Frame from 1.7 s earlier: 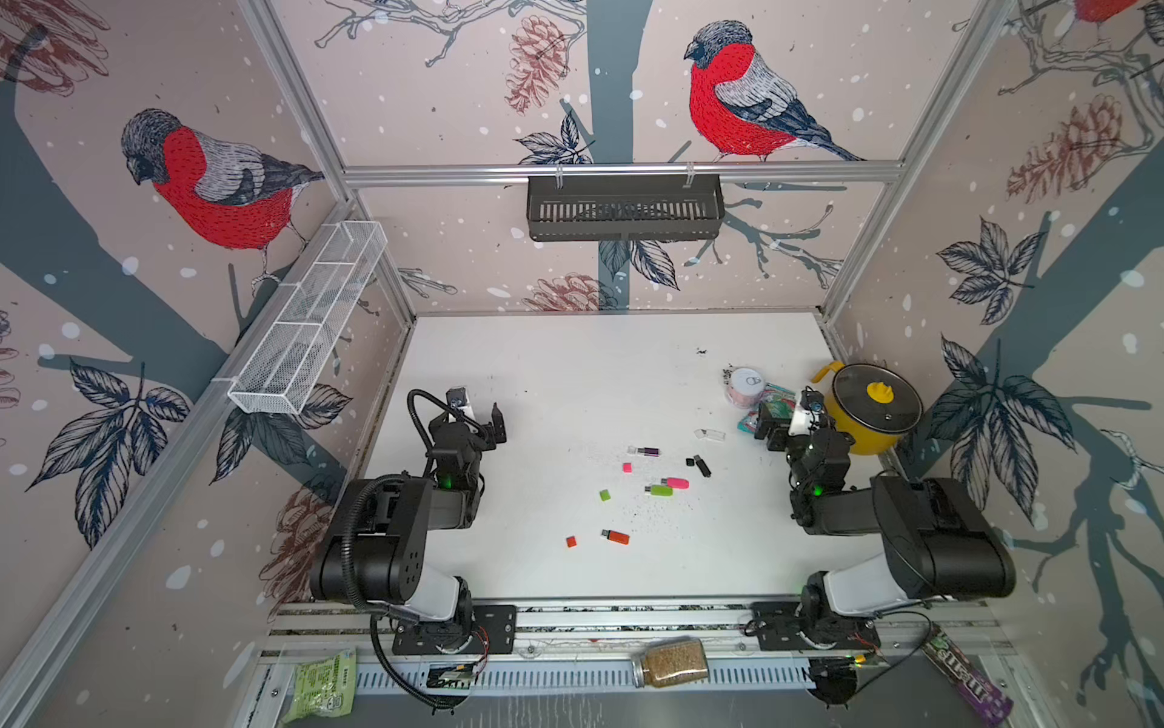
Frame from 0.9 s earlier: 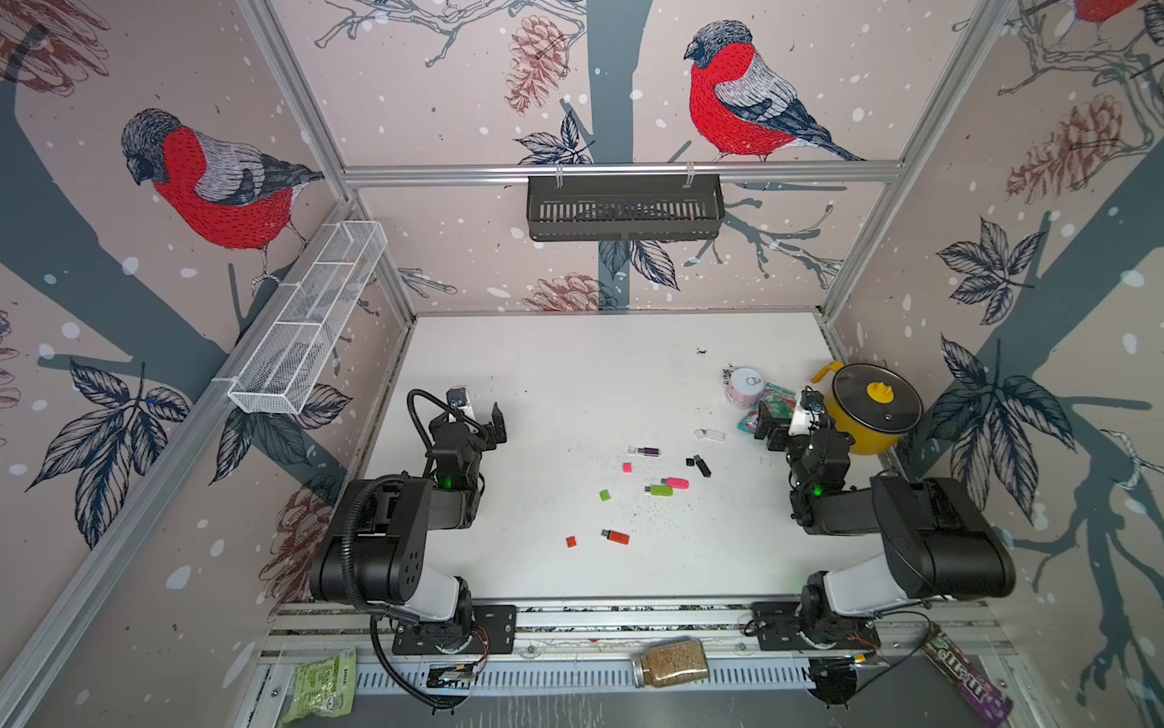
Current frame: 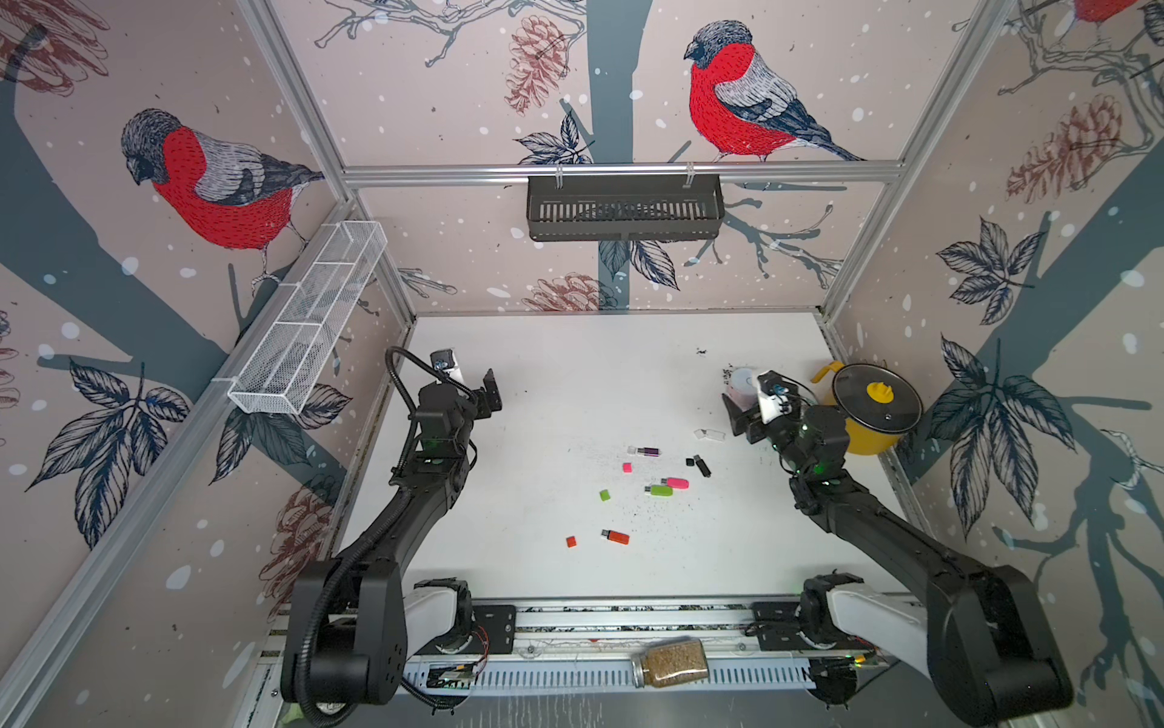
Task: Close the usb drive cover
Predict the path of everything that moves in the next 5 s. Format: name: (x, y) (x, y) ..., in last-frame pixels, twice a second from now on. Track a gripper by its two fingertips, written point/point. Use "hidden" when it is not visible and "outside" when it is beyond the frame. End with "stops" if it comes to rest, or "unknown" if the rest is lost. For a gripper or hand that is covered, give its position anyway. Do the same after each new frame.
red USB cap: (571, 541) (571, 541) (571, 541) (571, 541) (571, 541) (571, 541) (571, 541) (568, 536) (566, 534) (566, 524) (567, 513)
robot's left gripper: (447, 378)/(490, 372) (473, 414)/(510, 403) (470, 420)/(508, 407) (468, 424)/(506, 410) (468, 424)/(506, 411) (466, 424)/(505, 410) (466, 427)/(505, 413) (466, 430)/(505, 416) (466, 430)/(505, 417) (472, 429)/(510, 416) (487, 438)/(521, 424)
robot's right gripper: (726, 394)/(764, 378) (632, 487)/(631, 455) (599, 525)/(589, 502) (592, 538)/(580, 518) (586, 545)/(574, 525) (580, 549)/(568, 530) (574, 548)/(565, 534) (568, 540)/(562, 526) (567, 538)/(562, 525) (567, 534)/(563, 526) (572, 519)/(569, 512)

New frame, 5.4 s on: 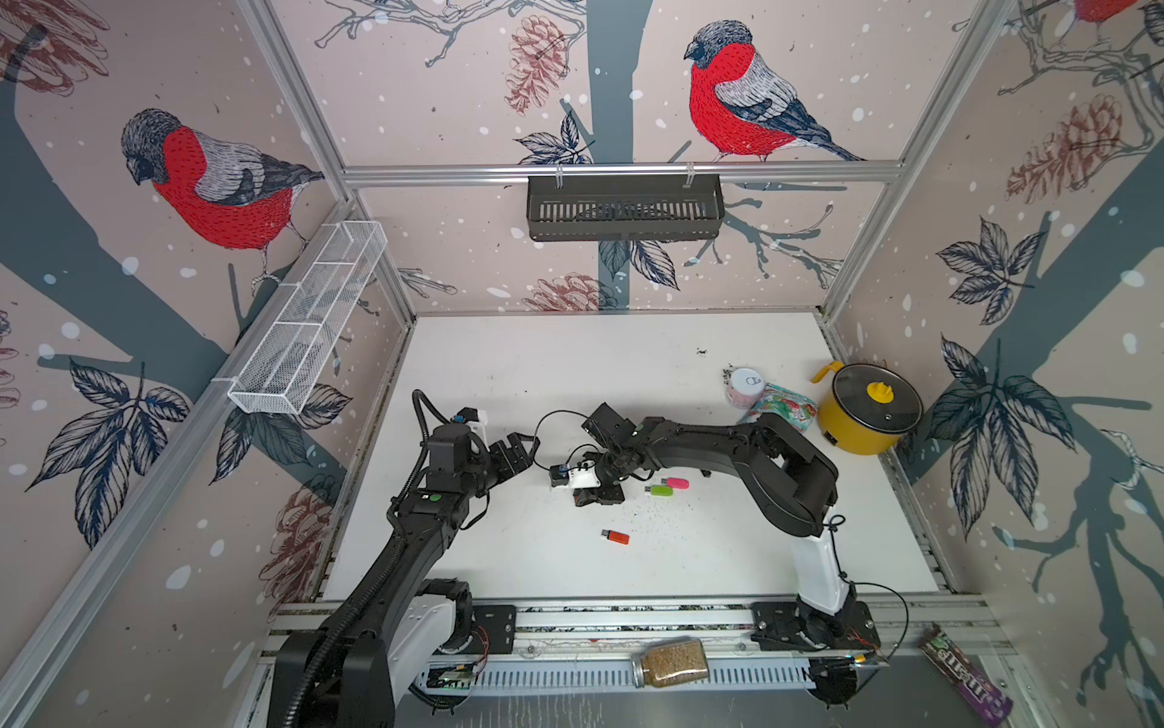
red USB cap: (577, 499) (580, 491) (577, 482) stops
robot's left gripper: (510, 457)/(537, 441) (532, 488)/(549, 473) (549, 496)/(558, 484) (556, 494)/(563, 483) (547, 470)/(557, 461) (535, 478)/(548, 466) stops
robot's right gripper: (579, 504)/(577, 496) (582, 497)/(581, 489) (577, 488)/(576, 480) (568, 486)/(567, 477) (578, 485)/(576, 467) (588, 480)/(587, 461) (581, 476)/(578, 457) (576, 480)/(573, 465) (581, 487)/(578, 474) stops

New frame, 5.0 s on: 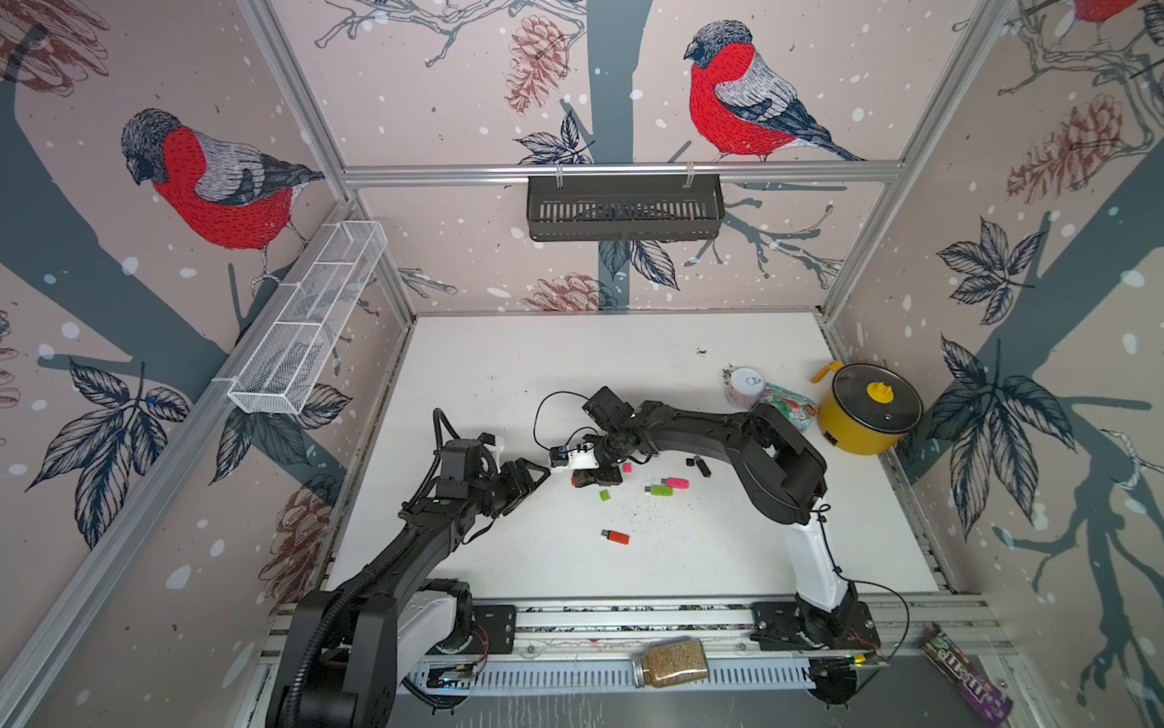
robot's left gripper: (532, 487)/(548, 472) (537, 489)/(551, 475) (547, 491)/(557, 478) (553, 492)/(562, 480) (558, 491)/(565, 480) (559, 486)/(564, 476) (560, 477)/(564, 468) stops
robot's right gripper: (581, 490)/(579, 481) (581, 486)/(580, 480) (579, 485)/(578, 478) (573, 484)/(572, 476) (567, 484)/(566, 477) (566, 482)/(565, 475) (566, 477)/(565, 470) (563, 475)/(562, 467) (562, 472)/(561, 465) (564, 472)/(563, 456) (591, 475)/(589, 457)

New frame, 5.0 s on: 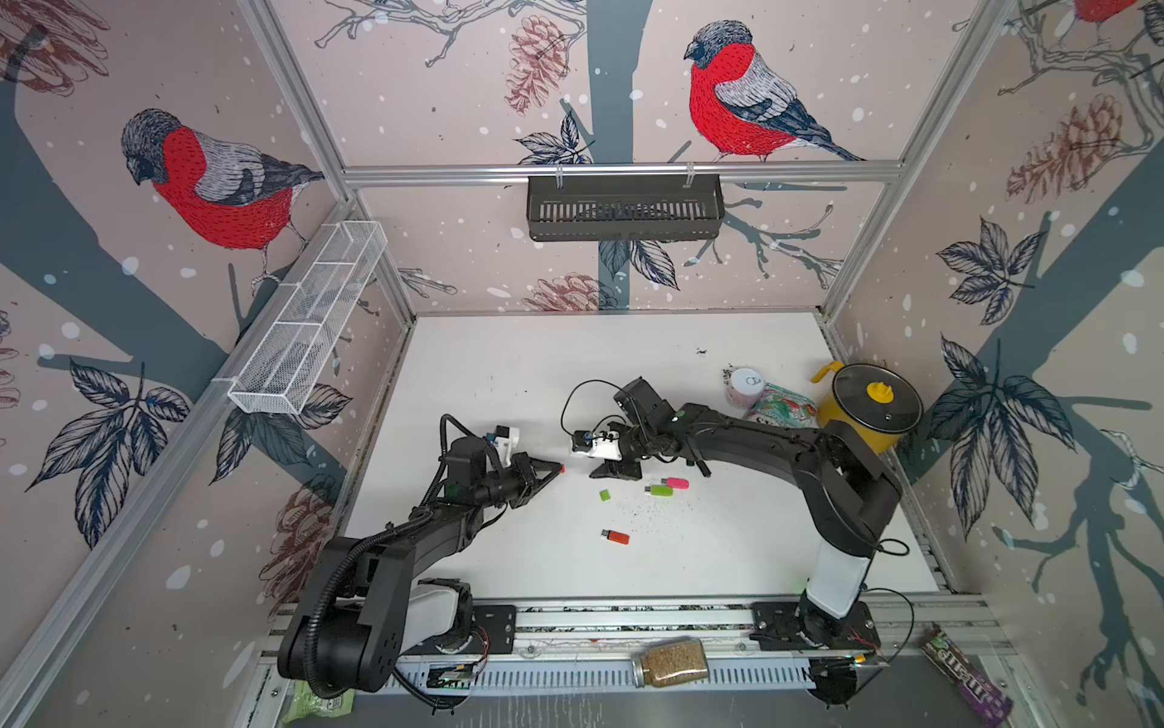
red USB drive: (617, 537) (617, 537) (617, 537) (617, 535) (617, 523) (618, 512) (607, 496) (596, 489) stops
robot's right gripper: (591, 475)/(589, 457) (610, 528)/(606, 508) (612, 539)/(605, 519) (620, 540)/(613, 520) (619, 535)/(614, 523) (617, 523)/(614, 516) (608, 498)/(608, 491) (598, 492)/(597, 485) stops

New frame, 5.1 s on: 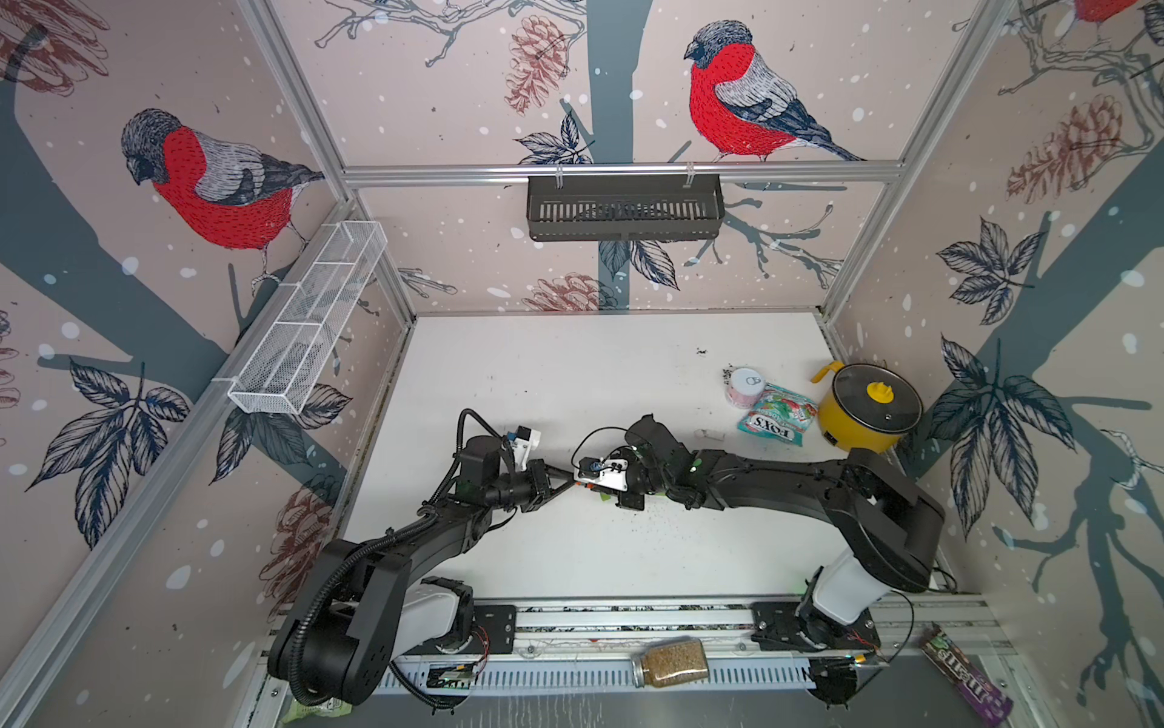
red USB cap: (575, 479) (575, 478) (575, 476) (575, 472) (575, 466) (580, 452) (585, 437) stops
red USB drive: (587, 484) (587, 483) (586, 480) (586, 475) (586, 468) (590, 454) (595, 440) stops
robot's left gripper: (576, 480)/(577, 479) (576, 479)/(578, 478) (576, 478)/(577, 477) (576, 474)/(576, 473) (576, 468)/(577, 467) (583, 452)/(584, 452) (586, 435)/(587, 434) (583, 435)/(588, 429) (571, 435)/(585, 423) (547, 453)/(563, 442) (541, 474)/(557, 462)
robot's right gripper: (592, 488)/(592, 480) (591, 482)/(591, 475) (588, 483)/(589, 476) (583, 479)/(584, 472) (582, 471)/(583, 464) (588, 454)/(589, 443) (614, 444)/(617, 425) (626, 472)/(628, 452) (621, 490)/(621, 467) (613, 494)/(609, 475) (607, 497)/(602, 480)

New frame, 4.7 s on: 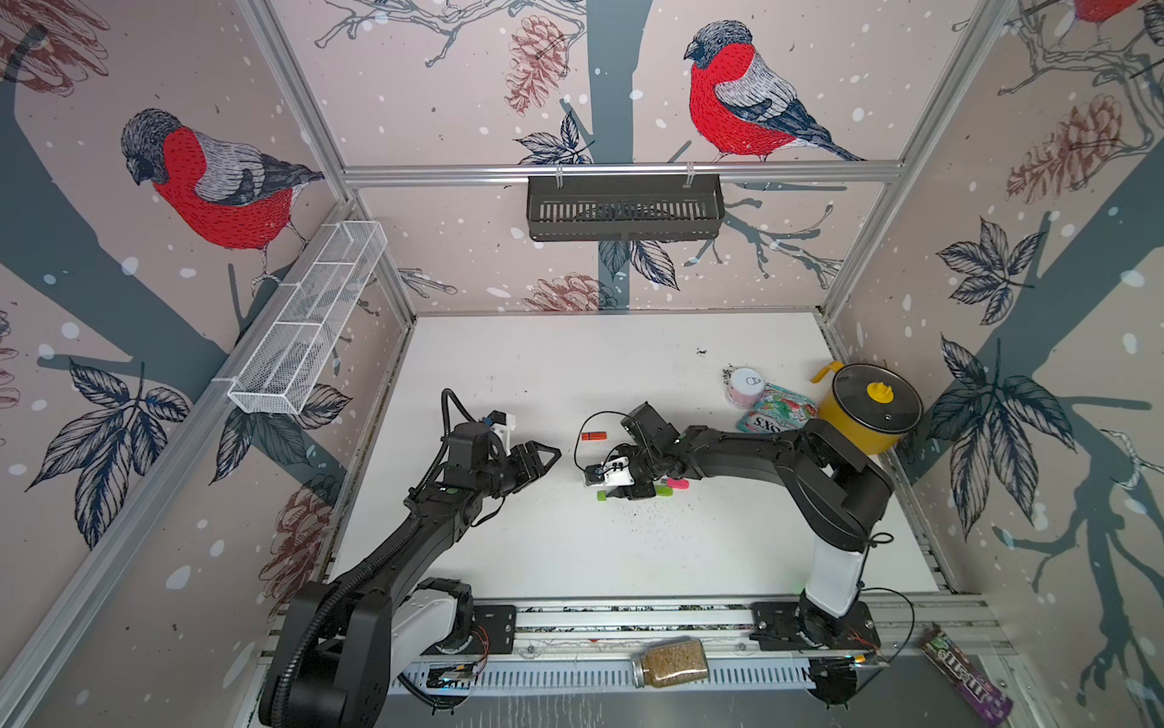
green USB cap: (602, 495) (600, 497) (600, 497) (600, 497) (598, 493) (597, 491) (595, 489) (591, 482) (587, 478) (583, 477) (578, 475)
robot's left gripper: (543, 464)/(559, 453) (541, 476)/(557, 464) (541, 480)/(557, 468) (540, 482)/(557, 470) (540, 482)/(556, 470) (540, 483)/(557, 471) (543, 485)/(559, 473) (563, 489)/(570, 480) (573, 486)/(578, 479) (578, 481)/(581, 476) (579, 477)/(581, 475)
robot's right gripper: (608, 495)/(605, 478) (609, 500)/(605, 482) (604, 507)/(599, 487) (603, 500)/(600, 482) (601, 497)/(598, 482) (599, 496)/(597, 486) (604, 494)/(603, 487) (593, 486)/(592, 478) (588, 483)/(587, 474) (581, 483)/(580, 474) (578, 481)/(577, 472)

